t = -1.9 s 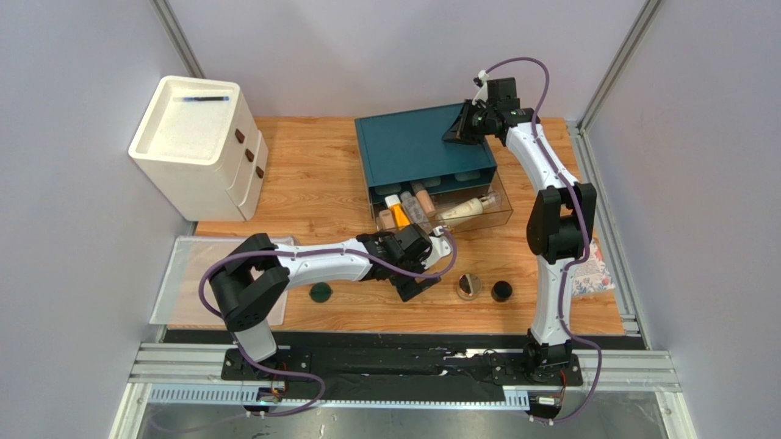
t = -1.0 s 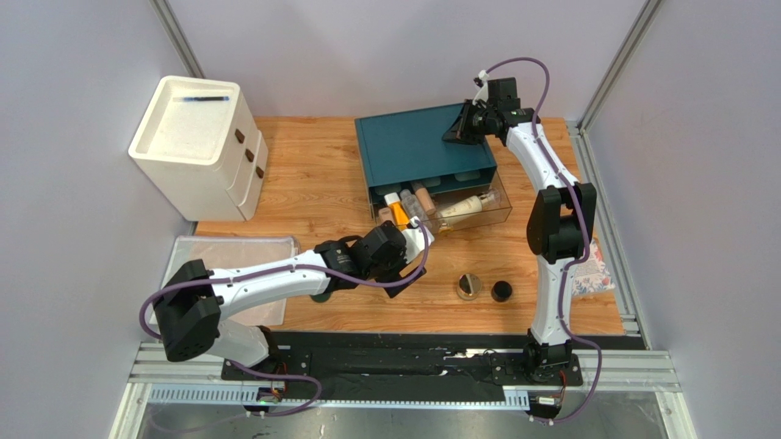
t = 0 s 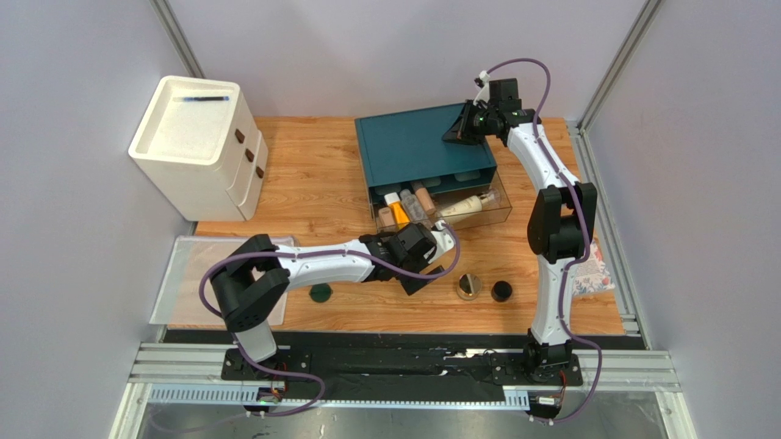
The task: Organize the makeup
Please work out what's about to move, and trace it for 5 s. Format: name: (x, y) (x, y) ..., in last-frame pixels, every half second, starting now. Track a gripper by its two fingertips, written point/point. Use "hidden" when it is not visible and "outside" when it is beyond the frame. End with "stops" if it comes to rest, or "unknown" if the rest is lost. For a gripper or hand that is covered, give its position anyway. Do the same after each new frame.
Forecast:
deep clear drawer with cosmetic tubes: (441, 205) (436, 200) (436, 200) (436, 200) (436, 200) (436, 200) (436, 200) (436, 200) (435, 200) (434, 195) (431, 186)
small beige foundation bottle: hidden (402, 270) (393, 269) (388, 268) hidden hidden hidden hidden (453, 187) hidden hidden
robot's left gripper: (398, 250)/(416, 278) (398, 255)/(415, 279) (401, 264)/(408, 274) (386, 253)/(394, 263) (408, 194)/(417, 205) (434, 188)/(443, 198) (435, 177)/(451, 195) (425, 172)/(439, 187) (424, 244)/(424, 244) (429, 234)/(429, 234) (440, 211)/(440, 211)

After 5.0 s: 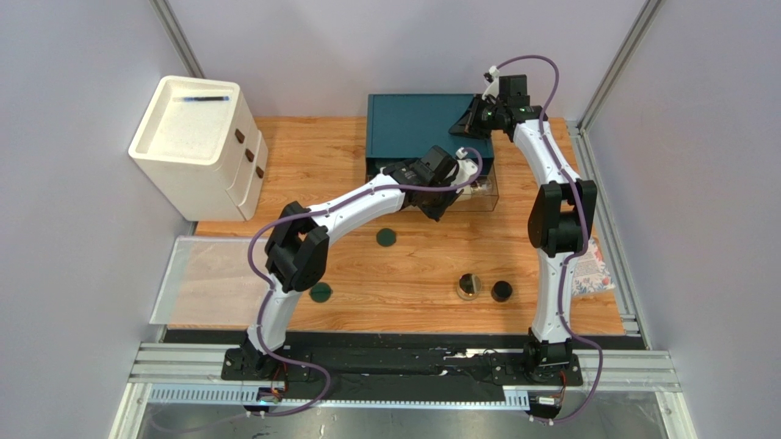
deep clear drawer with cosmetic tubes: (431, 187) (427, 179) (427, 179) (427, 179) (427, 179) (425, 177) (427, 169) (431, 154) (435, 142) stops
robot's left gripper: (440, 212)/(440, 212) (431, 204)/(431, 204) (405, 213)/(405, 213) (395, 222)/(395, 222) (395, 217)/(395, 217) (402, 206)/(402, 206) (413, 189)/(413, 189) (420, 167)/(420, 167) (427, 156)/(427, 156) (430, 167)/(430, 167) (367, 109)/(369, 109)
robot's right gripper: (453, 134)/(453, 134) (455, 133)/(455, 133) (455, 133)/(455, 133) (455, 133)/(455, 133) (456, 133)/(456, 133) (456, 133)/(456, 133) (459, 132)/(459, 132) (459, 132)/(459, 132) (463, 132)/(463, 132) (465, 131)/(465, 131) (474, 121)/(478, 125)

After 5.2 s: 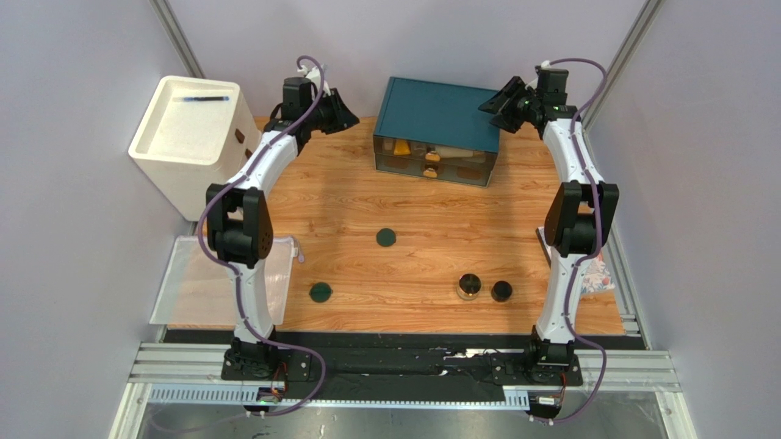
teal makeup organizer: (438, 130) (438, 130) (438, 130) (434, 133) (427, 138) (416, 147) (423, 149) (443, 154) stops
deep clear drawer with cosmetic tubes: (437, 139) (437, 139) (437, 139) (434, 143) (427, 148) (415, 157) (423, 159) (444, 163) stops
shallow clear drawer: (434, 155) (434, 155) (434, 155) (432, 158) (425, 163) (414, 172) (422, 175) (444, 179) stops
robot's left gripper: (354, 121)/(358, 120) (358, 127)/(363, 122) (373, 125)/(380, 119) (371, 146)/(379, 140) (361, 154)/(371, 150) (348, 162)/(358, 160) (353, 172)/(363, 170) (372, 188)/(382, 187) (351, 163)/(362, 163) (389, 150)/(398, 153) (395, 150)/(405, 153)
robot's right gripper: (481, 108)/(491, 120) (511, 106)/(521, 123) (496, 136)/(506, 154) (492, 139)/(506, 157) (481, 148)/(500, 163) (472, 168)/(494, 180) (487, 145)/(511, 156) (456, 105)/(472, 110) (461, 155)/(468, 156) (467, 177)/(475, 178) (448, 217)/(466, 218)

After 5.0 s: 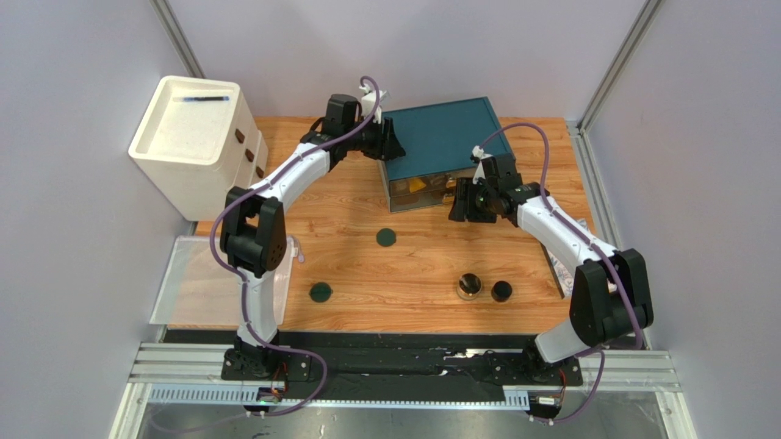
shallow clear drawer: (444, 179) (444, 179) (444, 179) (441, 176) (441, 176) (442, 181) (447, 202) (449, 209) stops
robot's left gripper: (396, 150)/(406, 153) (390, 149)/(401, 152) (386, 147)/(397, 149) (372, 148)/(383, 150) (372, 148)/(383, 149) (372, 148)/(384, 149) (373, 148)/(384, 149) (372, 147)/(384, 148) (366, 137)/(379, 138) (363, 147)/(376, 149) (360, 152)/(373, 154)
robot's right gripper: (449, 218)/(466, 219) (437, 213)/(457, 212) (434, 197)/(455, 196) (436, 193)/(452, 192) (440, 192)/(450, 192) (442, 198)/(452, 197) (448, 217)/(458, 216) (446, 210)/(467, 208) (447, 233)/(477, 227) (449, 284)/(480, 276) (456, 296)/(473, 293)

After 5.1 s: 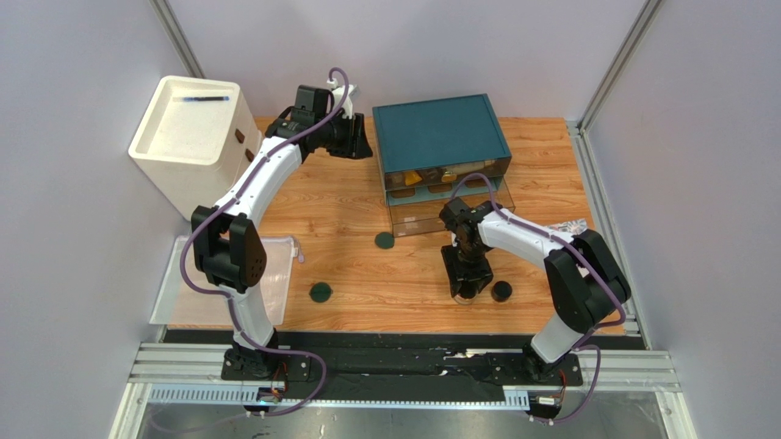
round jar with shiny gold lid: (466, 291) (453, 230) (426, 208) (416, 214) stops
small black jar: (502, 291) (502, 291) (502, 291) (502, 291) (502, 291) (500, 291) (497, 290) (497, 242) (482, 201) stops
robot's left gripper: (359, 152)/(373, 154) (359, 152)/(373, 154) (360, 151)/(373, 154) (361, 145)/(374, 148) (360, 146)/(374, 149) (362, 151)/(375, 155) (362, 155)/(375, 158) (362, 155)/(375, 158) (362, 156)/(375, 159) (360, 166)/(373, 170) (361, 224)/(374, 227)
robot's right gripper: (456, 295)/(473, 292) (444, 231)/(462, 229) (415, 202)/(431, 201) (408, 207)/(437, 206) (460, 229)/(493, 235) (490, 284)/(519, 301) (489, 290)/(499, 296) (490, 236)/(502, 242) (473, 201)/(486, 206) (467, 188)/(493, 200) (469, 186)/(496, 198)

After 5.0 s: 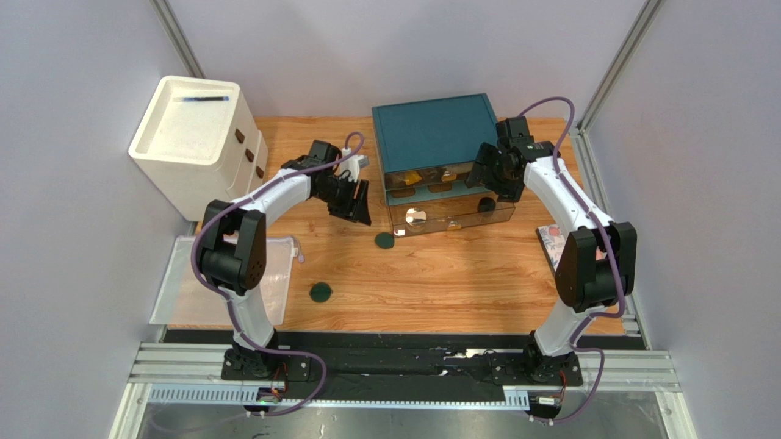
dark green round puff: (384, 240) (385, 241) (387, 241) (384, 242) (382, 227) (391, 204) (399, 194) (399, 215) stops
robot's left gripper: (358, 221)/(371, 223) (372, 237)/(384, 237) (379, 244)/(385, 243) (380, 245)/(381, 245) (376, 228)/(376, 228) (387, 201)/(387, 201) (391, 194)/(400, 192) (352, 231)/(365, 232) (319, 278)/(349, 276) (309, 278)/(341, 273) (314, 289)/(343, 282)
robot's right gripper: (469, 187)/(496, 198) (470, 188)/(497, 200) (478, 190)/(504, 203) (480, 192)/(506, 204) (481, 191)/(506, 204) (478, 190)/(503, 203) (478, 190)/(503, 203) (479, 190)/(504, 203) (481, 196)/(507, 208) stops

